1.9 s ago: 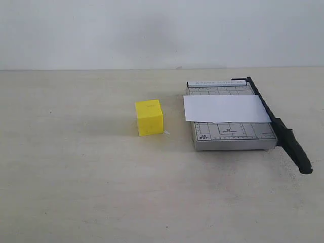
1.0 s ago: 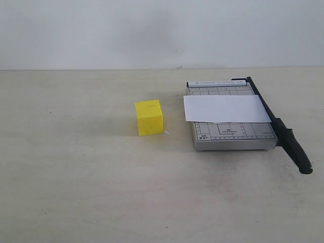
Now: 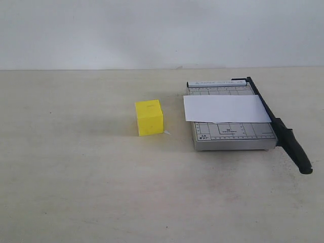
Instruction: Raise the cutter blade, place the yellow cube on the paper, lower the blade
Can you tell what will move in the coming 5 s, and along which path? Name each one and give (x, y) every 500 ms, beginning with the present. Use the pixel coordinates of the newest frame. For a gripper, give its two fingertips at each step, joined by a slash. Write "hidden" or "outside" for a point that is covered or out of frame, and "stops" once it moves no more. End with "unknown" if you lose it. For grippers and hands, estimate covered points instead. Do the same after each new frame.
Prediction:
black cutter blade with handle: (282, 130) (282, 130) (282, 130) (282, 130) (282, 130) (287, 116) (292, 95) (293, 88) stops
robot's right gripper: outside (308, 97)/outside (304, 138)/outside (296, 144)/outside (304, 145)/(316, 144) (312, 125)/outside outside outside outside outside outside

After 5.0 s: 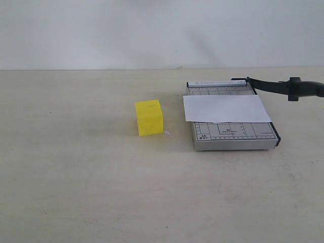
white paper sheet: (226, 108) (226, 108) (226, 108) (226, 108) (226, 108) (226, 108) (226, 108) (226, 108) (231, 109) (237, 109) (240, 110)
robot's left gripper: outside outside outside (18, 14)/(22, 14) (168, 55)/(170, 56) (169, 62)/(169, 64) (158, 65)/(160, 65) (181, 95)/(183, 96) (192, 106)/(193, 107) (207, 106)/(208, 107) (218, 102)/(220, 103)

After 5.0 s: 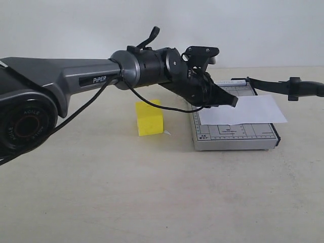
yellow cube: (149, 117) (149, 117) (149, 117) (149, 117) (149, 117) (149, 117) (149, 117) (149, 117) (147, 117) (143, 117) (140, 117)
robot's left gripper: (218, 102)/(220, 103) (222, 103)/(223, 104) (223, 106)/(225, 107) (220, 21)/(222, 22) (119, 78)/(121, 78) (115, 83)/(136, 84) (134, 76)/(176, 74) (124, 101)/(164, 97) (133, 104)/(172, 103) (129, 103)/(165, 105) (124, 107)/(159, 108)

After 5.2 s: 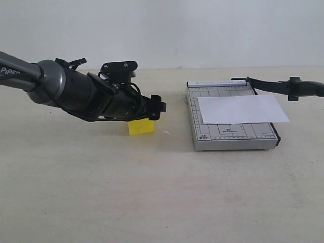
yellow cube: (141, 117) (148, 114) (178, 84) (212, 83) (224, 99) (225, 102) (224, 100) stops
robot's left gripper: (129, 110)/(161, 111) (140, 97)/(168, 108) (166, 74)/(193, 84) (219, 74)/(242, 90) (225, 85)/(246, 102) (224, 89)/(245, 105) (221, 81)/(245, 100) (193, 47)/(204, 53) (123, 71)/(125, 71) outside outside

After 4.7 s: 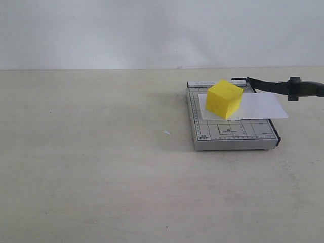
black cutter blade with handle: (293, 88) (293, 88) (293, 88) (293, 88) (293, 88) (292, 91) (291, 98) (286, 115) (283, 125) stops
robot's right gripper: outside outside outside outside outside outside outside (315, 118)/outside (308, 135)/(320, 135) (308, 135)/(320, 135) (307, 138)/(319, 138)

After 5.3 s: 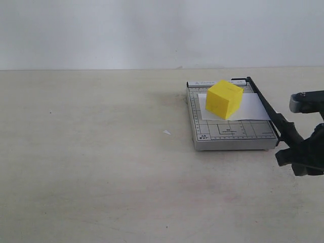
robot's right gripper: (306, 157)/(323, 156) (309, 158)/(320, 158) (306, 164)/(317, 164) (301, 162)/(319, 161) outside outside outside outside stops

